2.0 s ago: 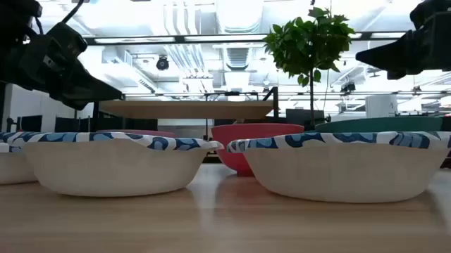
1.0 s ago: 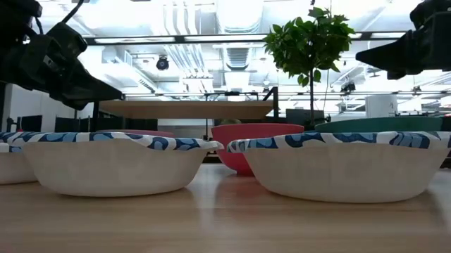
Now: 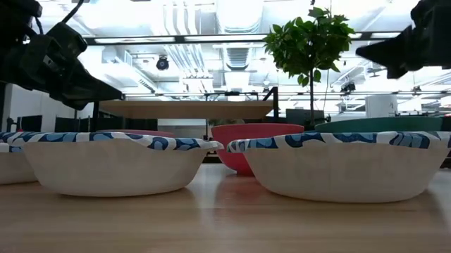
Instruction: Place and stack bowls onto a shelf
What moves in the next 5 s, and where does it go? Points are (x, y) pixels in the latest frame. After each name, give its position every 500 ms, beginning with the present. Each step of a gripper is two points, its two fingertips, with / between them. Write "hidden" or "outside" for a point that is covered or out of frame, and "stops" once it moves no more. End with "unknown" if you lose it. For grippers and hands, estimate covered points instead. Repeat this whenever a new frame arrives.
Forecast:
red plastic bowl: (258, 148) (258, 148) (258, 148) (258, 148) (258, 148) (258, 148) (258, 148) (258, 148) (261, 138) (253, 103) (236, 55)
blue-rimmed paper bowl: (347, 167) (347, 167) (347, 167) (347, 167) (347, 167) (347, 167) (347, 167) (347, 167) (352, 167) (360, 168) (368, 168)
robot's left gripper: (120, 94)/(120, 94) (120, 94)/(120, 94) (121, 91)/(121, 91) (119, 9)/(119, 9) outside outside outside outside outside outside outside
robot's right gripper: (355, 59)/(355, 59) (345, 18)/(345, 18) outside outside (260, 17)/(260, 17) (252, 64)/(252, 64) (247, 83)/(250, 85) (220, 119)/(236, 126) (230, 145)/(236, 147) (209, 30)/(209, 30) outside

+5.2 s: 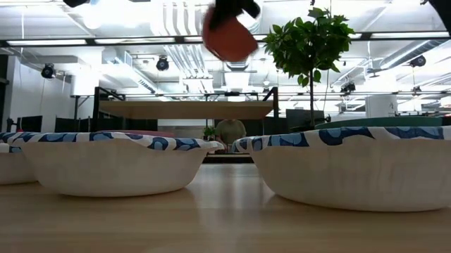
red plastic bowl: (230, 35) (241, 73) (241, 79) (242, 81) (243, 85) (237, 87) (233, 88) stops
robot's right gripper: (212, 27)/(212, 27) (226, 73)/(226, 73) (229, 78)/(229, 78) (229, 79)/(229, 79) (231, 85)/(231, 85) (223, 82)/(225, 82) (222, 82)/(226, 81) (213, 59)/(220, 60) (214, 68)/(214, 68) (213, 13)/(213, 13) outside

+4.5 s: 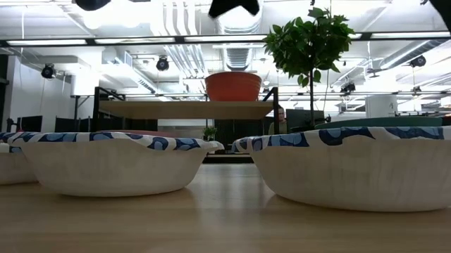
blue-rimmed paper bowl: (6, 160) (6, 160) (6, 160) (6, 160) (6, 160) (6, 160) (14, 113) (55, 70) (144, 32) (153, 82) (153, 89)
robot's left gripper: outside outside outside outside outside outside outside outside (142, 21)/(142, 21) (158, 69)/(158, 69) (157, 79)/(157, 79)
robot's right gripper: (213, 13)/(213, 13) outside outside outside outside outside stops

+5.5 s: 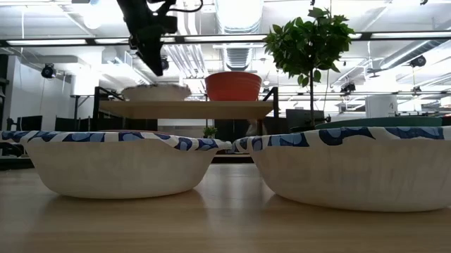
green plastic bowl: (378, 148) (378, 148) (378, 148) (378, 148) (377, 147) (374, 146) (285, 75) (222, 26) (231, 42) (235, 56) (234, 64)
robot's left gripper: (160, 75)/(161, 75) (171, 31)/(172, 25) (157, 13)/(157, 6) (144, 21)/(144, 14) outside outside outside (132, 1)/outside outside outside outside
robot's right gripper: outside outside (266, 23)/(266, 23) (316, 80)/(321, 82) (316, 128)/(333, 127) (322, 130)/(323, 130) (245, 30)/(245, 30) outside (231, 27)/(231, 27) (241, 51)/(241, 51) (242, 51)/(241, 52)

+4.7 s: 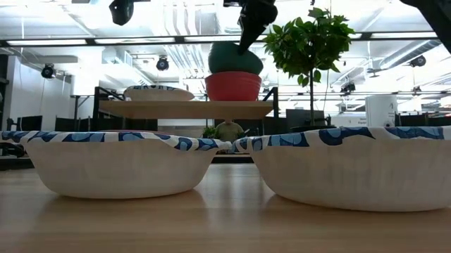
green plastic bowl: (235, 60) (233, 66) (233, 66) (233, 67) (234, 69) (234, 73) (234, 80) stops
robot's left gripper: outside (169, 2)/outside (176, 2)/outside outside outside outside outside (165, 25)/(166, 16) (138, 5)/outside (62, 19)/(65, 3) (47, 84)/(64, 67)
robot's right gripper: (241, 51)/(241, 51) (242, 46)/(241, 47) (211, 25)/(212, 25) (197, 50)/(197, 50) (195, 52)/(195, 52) (189, 59)/(189, 59) (214, 12)/(214, 12) outside outside outside outside

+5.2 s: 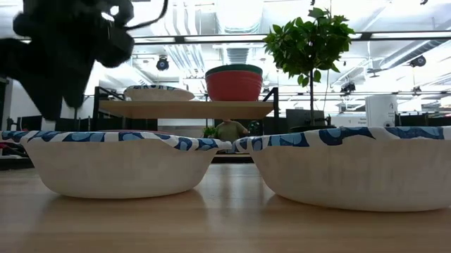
blue-rimmed paper bowl: (118, 164) (118, 164) (110, 162) (111, 72) (171, 0) (159, 31) (154, 67) (153, 82) (152, 84) (151, 86) (155, 89)
robot's left gripper: (53, 121)/(72, 109) (51, 167)/(69, 164) (60, 167)/(61, 167) (75, 70)/(75, 70) outside (138, 24)/(138, 24) (133, 73)/(133, 73) (135, 81)/(136, 80) (132, 81)/(139, 77) (126, 66)/(133, 61) (123, 71)/(124, 71)

